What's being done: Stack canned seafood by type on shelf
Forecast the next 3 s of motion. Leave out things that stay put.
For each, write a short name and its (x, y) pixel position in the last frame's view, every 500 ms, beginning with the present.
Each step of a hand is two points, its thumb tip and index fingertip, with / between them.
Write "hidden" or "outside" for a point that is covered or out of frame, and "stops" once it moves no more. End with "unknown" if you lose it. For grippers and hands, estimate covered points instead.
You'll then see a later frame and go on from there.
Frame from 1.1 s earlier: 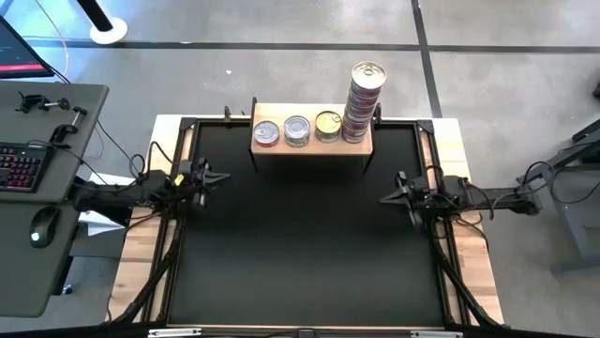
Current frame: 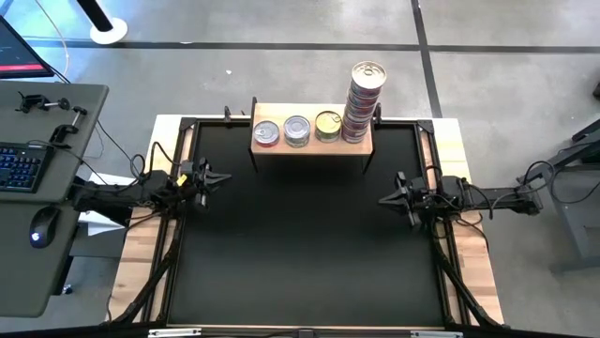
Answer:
human hand: outside outside outside outside (26, 223)/(52, 215) (25, 224)/(45, 213) (24, 224)/(39, 212)

